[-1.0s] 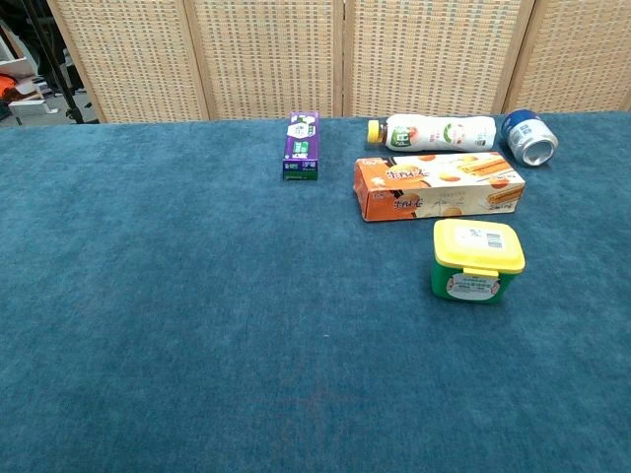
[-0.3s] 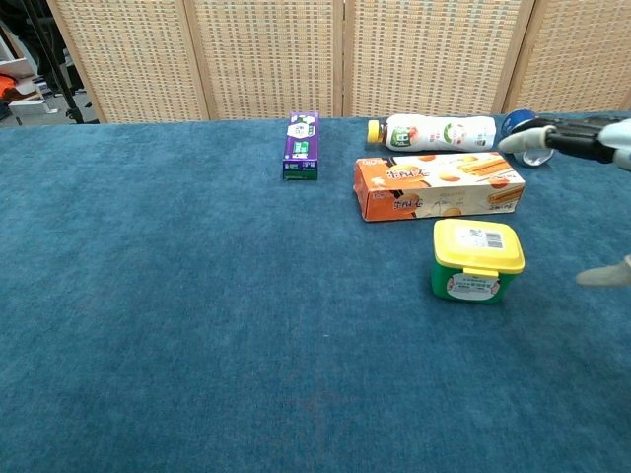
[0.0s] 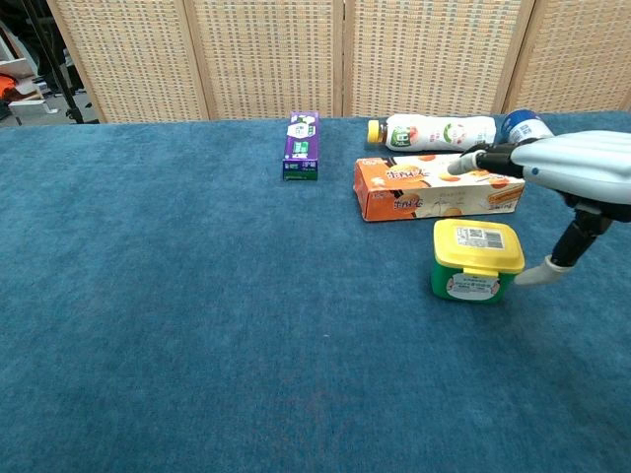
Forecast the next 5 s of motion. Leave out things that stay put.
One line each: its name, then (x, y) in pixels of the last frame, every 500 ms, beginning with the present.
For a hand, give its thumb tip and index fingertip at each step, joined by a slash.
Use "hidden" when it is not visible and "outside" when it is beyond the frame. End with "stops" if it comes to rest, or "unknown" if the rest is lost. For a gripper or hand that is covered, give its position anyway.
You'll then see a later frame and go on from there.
green tub with yellow lid: (476, 260) (476, 260) (470, 252) (454, 233) (435, 221) (469, 249) (484, 257) (484, 257) (484, 257) (482, 250) (463, 245)
five-fingered robot hand: (517, 281)/(450, 170) (470, 289)/(428, 214) (443, 267)/(421, 218) (432, 246)/(412, 201) (431, 217)/(421, 170) (475, 247)/(466, 204) (493, 235)/(452, 147) (505, 267)/(443, 160) (488, 296)/(425, 203) (465, 262)/(443, 214) (447, 255)/(426, 207)

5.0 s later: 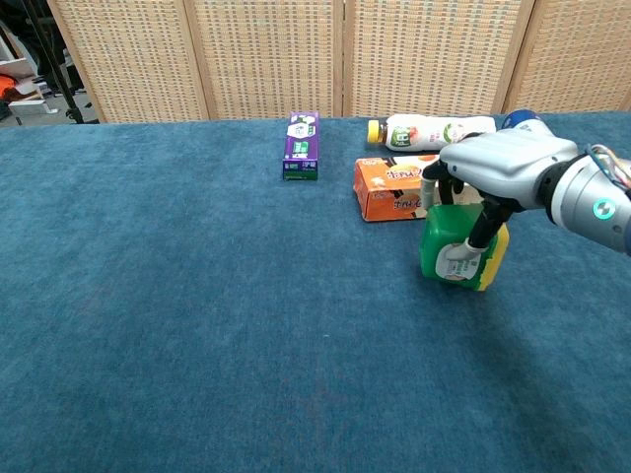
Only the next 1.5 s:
green tub with yellow lid: (463, 245) (437, 214) (467, 248) (480, 245)
five-fingered robot hand: (447, 255)/(426, 207) (430, 213)/(419, 164) (469, 242)/(455, 190) (490, 229)/(465, 153)

